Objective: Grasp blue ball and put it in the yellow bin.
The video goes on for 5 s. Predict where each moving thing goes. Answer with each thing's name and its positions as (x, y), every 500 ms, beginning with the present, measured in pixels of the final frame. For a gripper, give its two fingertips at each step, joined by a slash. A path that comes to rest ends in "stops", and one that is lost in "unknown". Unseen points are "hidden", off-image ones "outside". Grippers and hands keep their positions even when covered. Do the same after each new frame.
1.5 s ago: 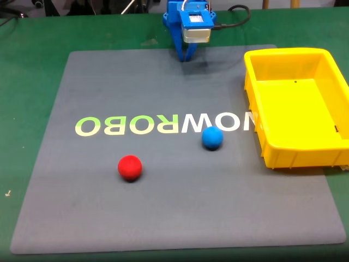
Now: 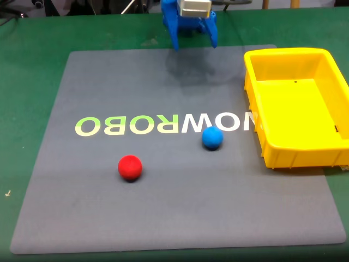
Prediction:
blue ball: (212, 137) (212, 137) (212, 137) (212, 136) (211, 133) (244, 109) (300, 69) (319, 67) (318, 97) (318, 109) (319, 110)
blue robot gripper: (177, 50)/(215, 47) (181, 85)/(222, 81) (185, 123)/(227, 118) (196, 142)/(232, 137) (200, 142)/(224, 138) (236, 118)/(254, 115) (292, 80)/(310, 74) (304, 63)/(324, 56) (283, 55)/(306, 50) (245, 56)/(262, 53) (195, 63)/(202, 62)

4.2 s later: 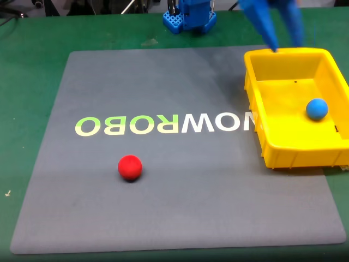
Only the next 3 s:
blue robot gripper: (275, 52)/(298, 47) (225, 59)/(238, 56) (185, 64)/(190, 63) (184, 62)/(189, 61) stops

